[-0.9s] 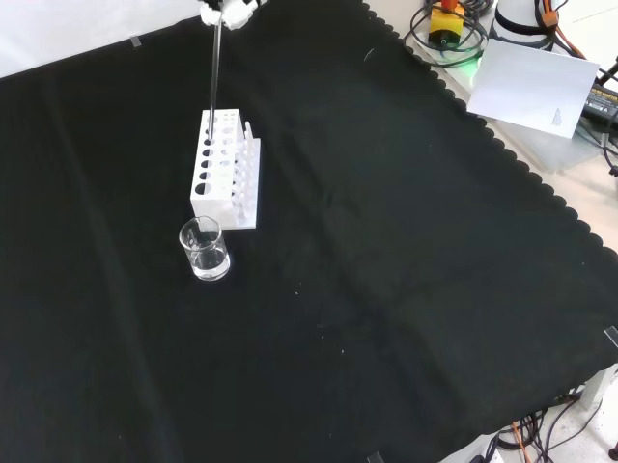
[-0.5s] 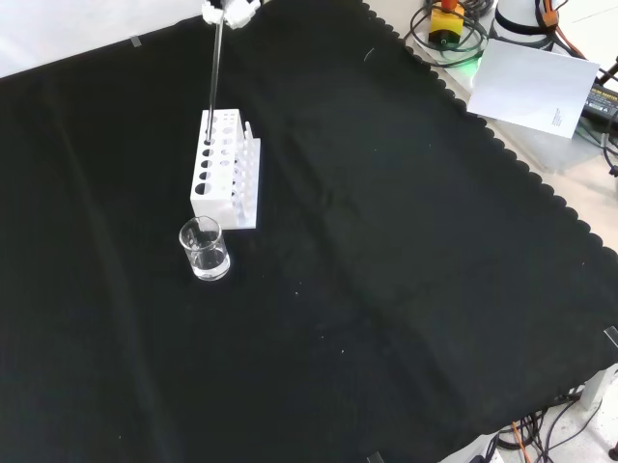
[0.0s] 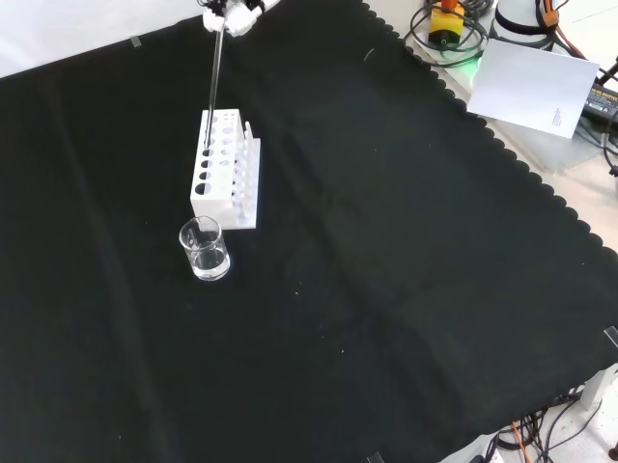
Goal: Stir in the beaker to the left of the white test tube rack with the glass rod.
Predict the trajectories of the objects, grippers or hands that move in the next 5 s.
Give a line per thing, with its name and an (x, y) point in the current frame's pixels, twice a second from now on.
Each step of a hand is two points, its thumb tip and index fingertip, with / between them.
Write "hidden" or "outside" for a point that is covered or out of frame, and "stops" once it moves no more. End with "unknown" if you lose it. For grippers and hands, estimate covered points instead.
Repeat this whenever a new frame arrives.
glass stirring rod: (214, 79) (210, 106) (214, 139) (207, 164) (195, 177) (191, 186) (189, 189) (189, 190) (209, 200) (203, 208) (195, 209)
white five-fingered robot hand: (233, 28)/(214, 24) (229, 51)/(211, 49) (232, 84)/(213, 84) (221, 108)/(203, 111) (205, 124)/(187, 127) (198, 134)/(180, 139) (194, 138)/(177, 143) (195, 141)/(178, 146) (212, 152)/(196, 158) (208, 161)/(191, 167) (201, 162)/(183, 168)

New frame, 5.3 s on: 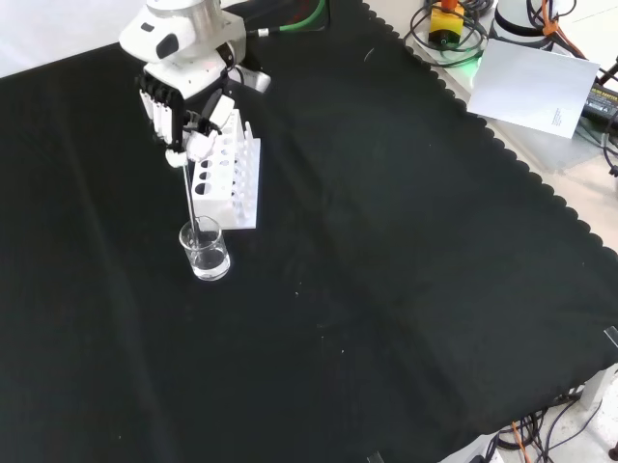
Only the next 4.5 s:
glass stirring rod: (190, 203) (197, 208) (204, 214) (192, 207) (194, 198) (208, 201) (201, 204) (193, 203) (193, 199) (193, 195)
white five-fingered robot hand: (195, 154)/(178, 160) (203, 160)/(186, 166) (211, 166)/(194, 172) (197, 161)/(180, 167) (199, 149)/(182, 154) (216, 154)/(199, 159) (209, 157)/(191, 163) (199, 156)/(182, 161) (199, 150)/(182, 156) (200, 146)/(182, 150)

